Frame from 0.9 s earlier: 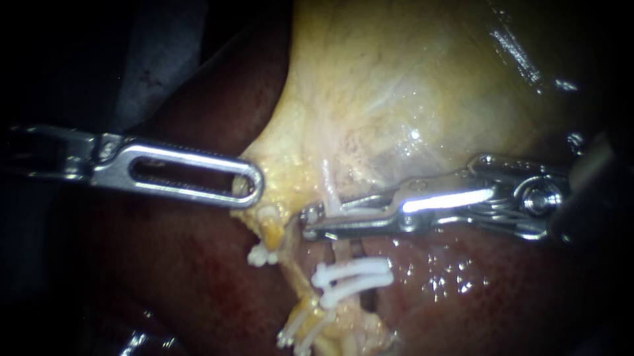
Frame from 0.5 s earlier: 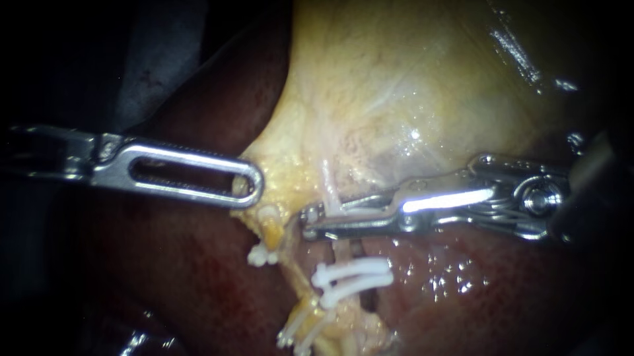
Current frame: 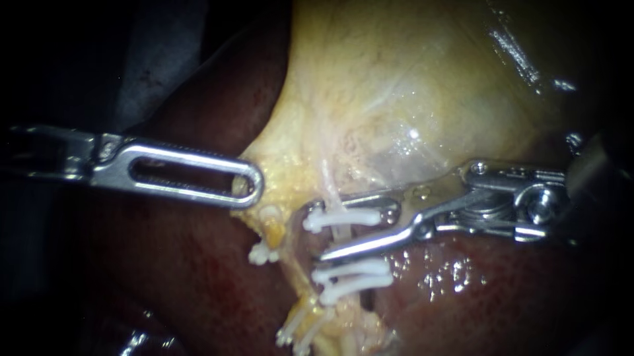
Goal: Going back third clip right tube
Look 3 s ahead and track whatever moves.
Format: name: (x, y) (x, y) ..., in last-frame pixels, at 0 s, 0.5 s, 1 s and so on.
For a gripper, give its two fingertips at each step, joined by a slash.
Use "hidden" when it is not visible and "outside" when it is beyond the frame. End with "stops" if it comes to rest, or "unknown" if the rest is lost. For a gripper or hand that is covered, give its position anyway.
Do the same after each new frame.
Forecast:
white surgical clip: (343, 219) (340, 215) (341, 216) (342, 218) (345, 218) (357, 217) (372, 216)
yellowish gallbladder with tubes: (411, 116) (409, 115) (410, 116) (412, 117) (415, 116) (423, 115) (432, 115)
left gripper: (263, 186)/(256, 189) (263, 186)/(256, 189) (263, 185)/(255, 188) (263, 185)/(255, 188) (266, 181)/(259, 185) (290, 185)/(283, 198) (321, 194)/(314, 217)
right gripper: (304, 209)/(320, 258) (301, 204)/(314, 261) (339, 183)/(353, 245) (378, 162)/(391, 229) (393, 160)/(408, 230) (398, 161)/(414, 233) (399, 162)/(414, 234)

